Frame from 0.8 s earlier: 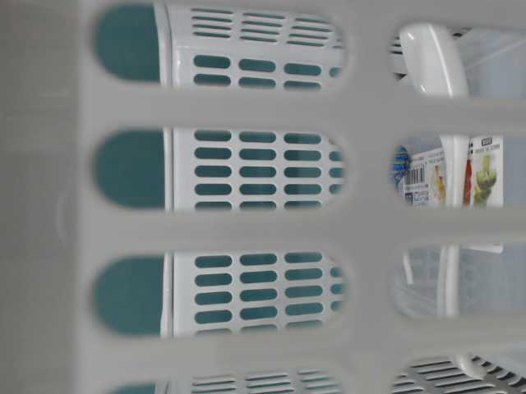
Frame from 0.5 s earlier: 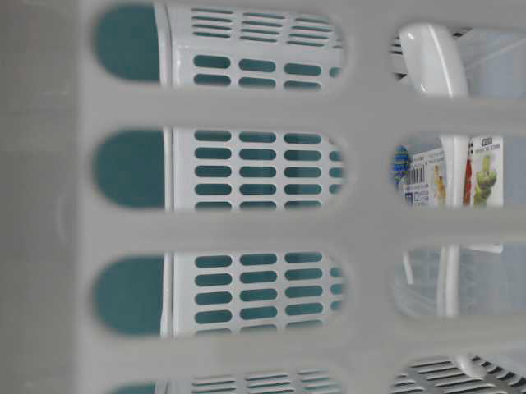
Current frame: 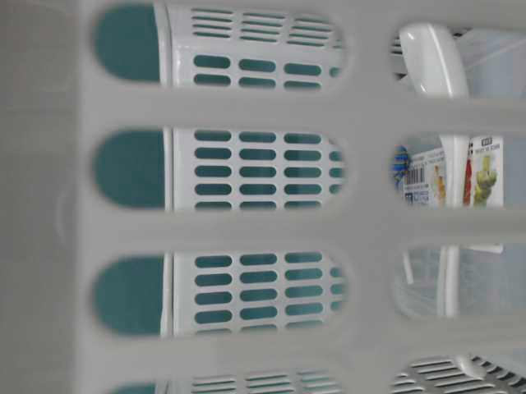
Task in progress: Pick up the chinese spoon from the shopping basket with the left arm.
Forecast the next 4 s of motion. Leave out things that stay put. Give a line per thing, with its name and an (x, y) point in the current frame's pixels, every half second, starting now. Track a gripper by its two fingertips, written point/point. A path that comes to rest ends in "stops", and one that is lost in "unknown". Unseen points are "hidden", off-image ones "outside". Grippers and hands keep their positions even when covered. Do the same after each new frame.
black gripper: outside (179, 261)/(177, 258) (322, 231)/(316, 248) (465, 201)/(455, 237) outside outside outside outside outside

